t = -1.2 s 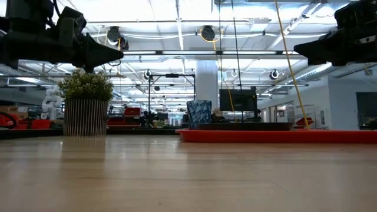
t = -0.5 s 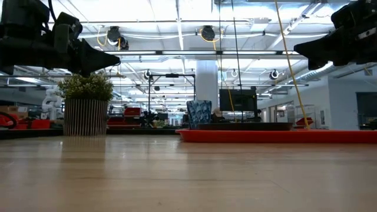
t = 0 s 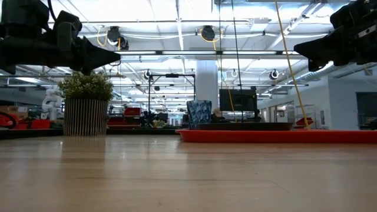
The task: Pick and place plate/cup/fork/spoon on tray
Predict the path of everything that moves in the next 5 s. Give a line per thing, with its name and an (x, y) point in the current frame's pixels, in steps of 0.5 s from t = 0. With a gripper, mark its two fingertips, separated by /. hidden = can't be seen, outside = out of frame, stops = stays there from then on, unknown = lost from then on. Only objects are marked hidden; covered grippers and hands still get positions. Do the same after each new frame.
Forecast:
robot's left gripper: (121, 56)/(121, 56) (120, 59)/(120, 59) (112, 43)/(112, 42) (100, 37)/(100, 37) (93, 34)/(93, 34) (86, 30)/(86, 30) (90, 38)/(90, 38) (91, 44)/(91, 44) (88, 44)/(88, 44) (89, 48)/(88, 48) (89, 48)/(88, 48)

